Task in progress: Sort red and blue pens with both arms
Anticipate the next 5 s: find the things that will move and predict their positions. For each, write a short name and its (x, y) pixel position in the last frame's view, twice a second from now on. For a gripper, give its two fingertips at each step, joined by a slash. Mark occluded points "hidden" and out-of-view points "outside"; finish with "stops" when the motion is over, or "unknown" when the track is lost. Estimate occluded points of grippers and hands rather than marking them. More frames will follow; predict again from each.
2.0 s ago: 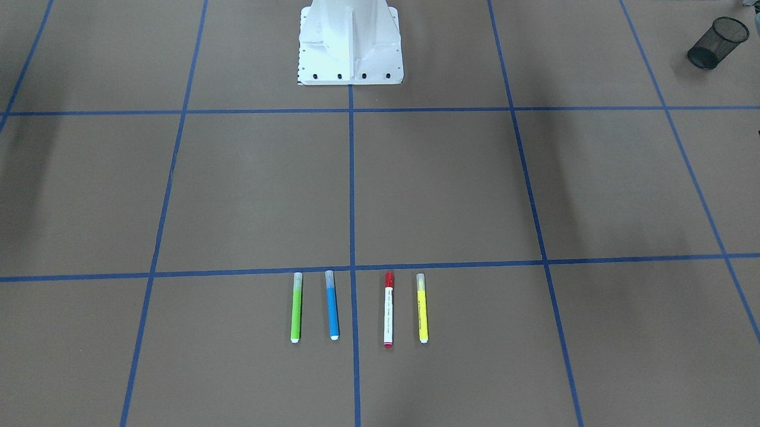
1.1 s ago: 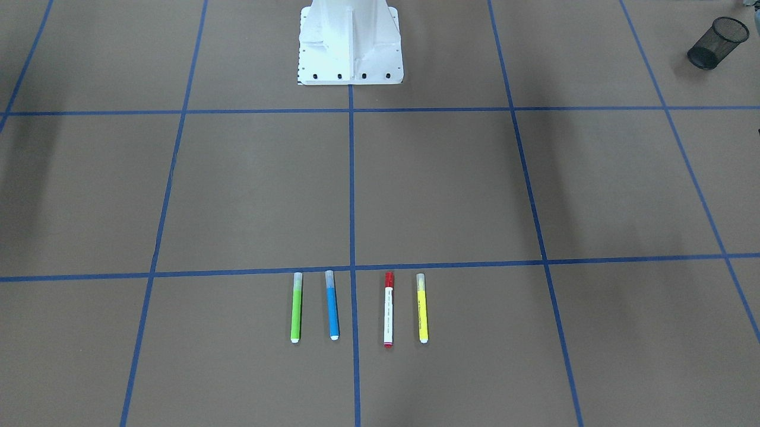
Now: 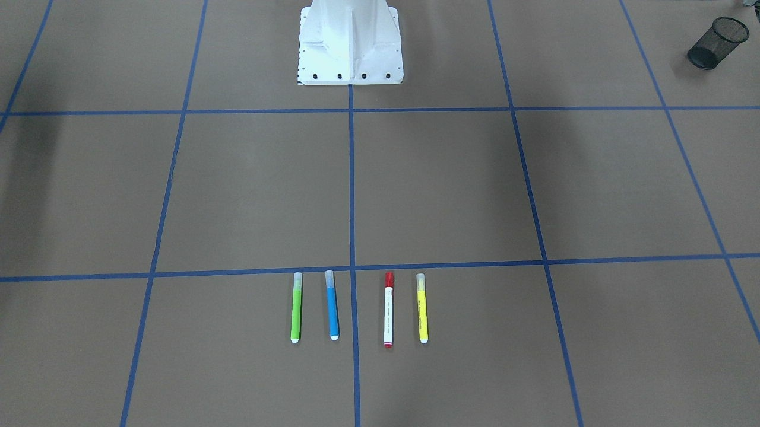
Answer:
robot's left gripper: outside outside (759, 186)/(704, 167) (654, 194)/(606, 172) (540, 206)/(496, 183) (465, 244)/(418, 226) (423, 284)/(374, 272) (403, 296)/(355, 291) (397, 295)/(354, 291) (386, 290)/(354, 287) (388, 287)/(356, 284)
robot's right gripper: outside outside outside (5, 211)/outside (91, 216)/(38, 233) (147, 222)/(94, 237) stops

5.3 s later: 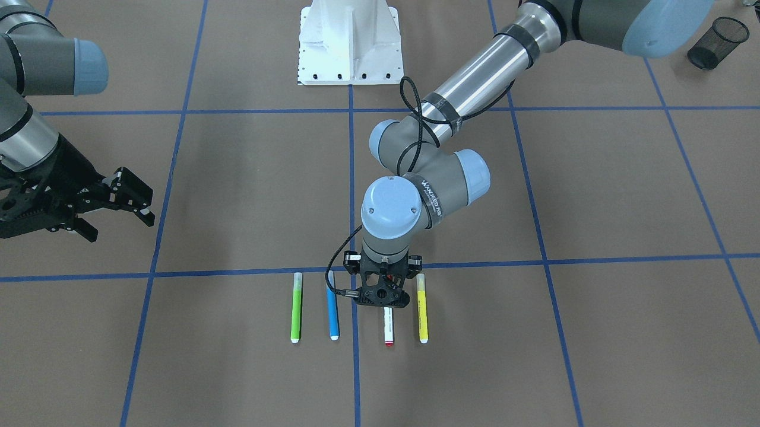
red and white marker: (388, 310) (384, 309) (380, 308) (386, 305) (380, 301) (374, 297) (376, 287) (421, 240) (519, 213) (617, 187) hidden
robot's left gripper: (389, 287)/(359, 284) (389, 286)/(366, 284) (380, 284)/(368, 283) (383, 281)/(375, 280) (384, 280)/(376, 280) (378, 278)/(370, 278) (371, 259)/(362, 258) (417, 209)/(409, 208) (503, 184)/(495, 182) (601, 157)/(592, 155) (699, 135)/(689, 134)

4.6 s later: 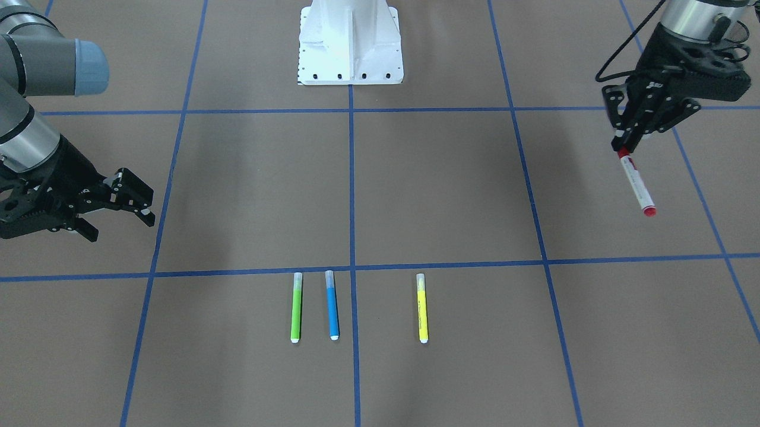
red and white marker: (636, 181) hidden hidden hidden hidden (752, 18) (742, 14) (732, 10) (722, 6) (729, 12) (732, 21)
robot's left gripper: (622, 152)/(613, 151) (714, 130)/(704, 129) outside outside (753, 36)/(751, 37) (716, 20)/(717, 20) outside outside (689, 2)/(692, 4) (700, 9)/(703, 11) (705, 10)/(708, 13)
robot's right gripper: (152, 223)/(100, 238) (149, 227)/(96, 241) (150, 227)/(97, 241) (149, 228)/(96, 241) (147, 230)/(93, 243) (145, 232)/(90, 245) (143, 233)/(89, 246) stops

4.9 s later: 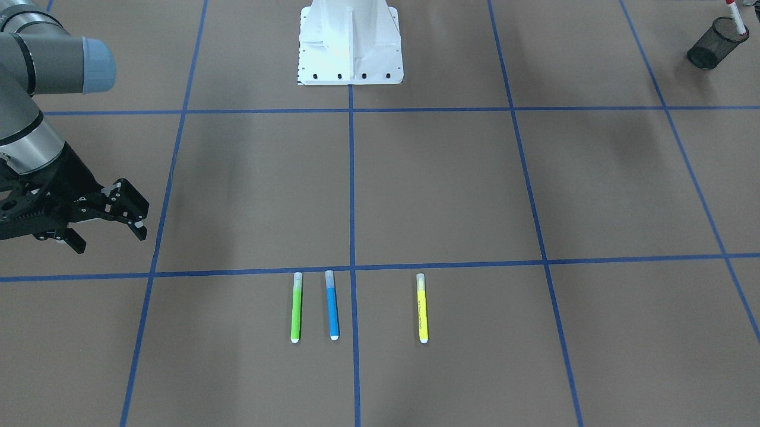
red and white marker: (736, 17) (719, 35) stops
robot's left gripper: (704, 10)/(708, 13) (704, 8)/(713, 14) outside/(737, 8) outside outside outside outside outside stops
robot's right gripper: (144, 238)/(87, 250) (144, 239)/(87, 252) (145, 239)/(89, 251) (148, 238)/(92, 251) (150, 237)/(94, 250) (154, 236)/(99, 249) (161, 233)/(107, 246) (203, 225)/(153, 236) (274, 256)/(226, 262) (343, 277)/(295, 280) (359, 278)/(313, 280)

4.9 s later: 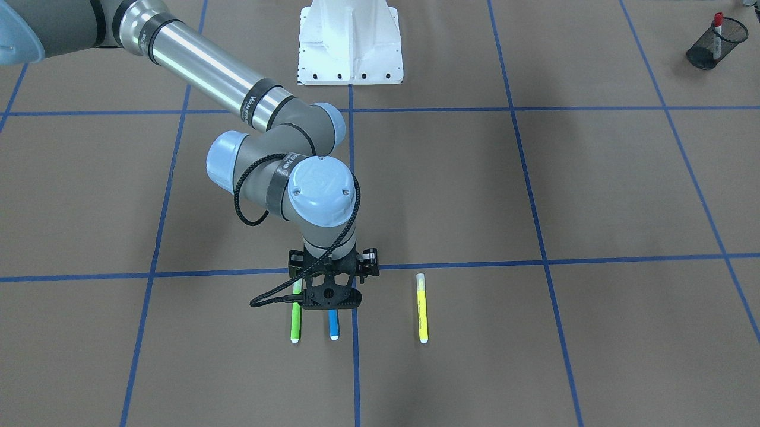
blue marker: (331, 305) (331, 305) (331, 305) (331, 305) (331, 305) (331, 305) (331, 305) (331, 302) (316, 297) (236, 284) (155, 270)
robot's left gripper: outside outside outside outside outside outside outside outside outside outside/(749, 128) outside/(741, 126)
robot's right gripper: (359, 278)/(313, 280) (354, 276)/(315, 278) (341, 279)/(317, 281) (339, 280)/(317, 282) (340, 276)/(322, 277) (336, 275)/(323, 276) (333, 275)/(325, 276) (335, 273)/(327, 274) (331, 264)/(322, 264) (283, 256)/(274, 256) (193, 238)/(183, 239)

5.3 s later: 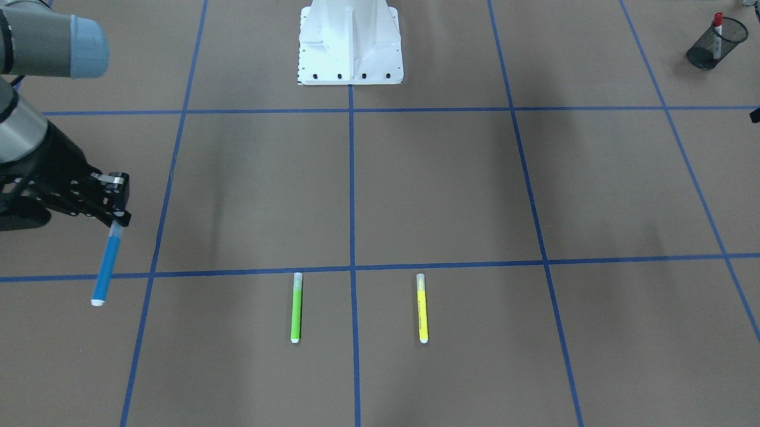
robot's right gripper: (131, 223)/(121, 224) (0, 189)/outside outside outside outside outside outside outside outside outside outside

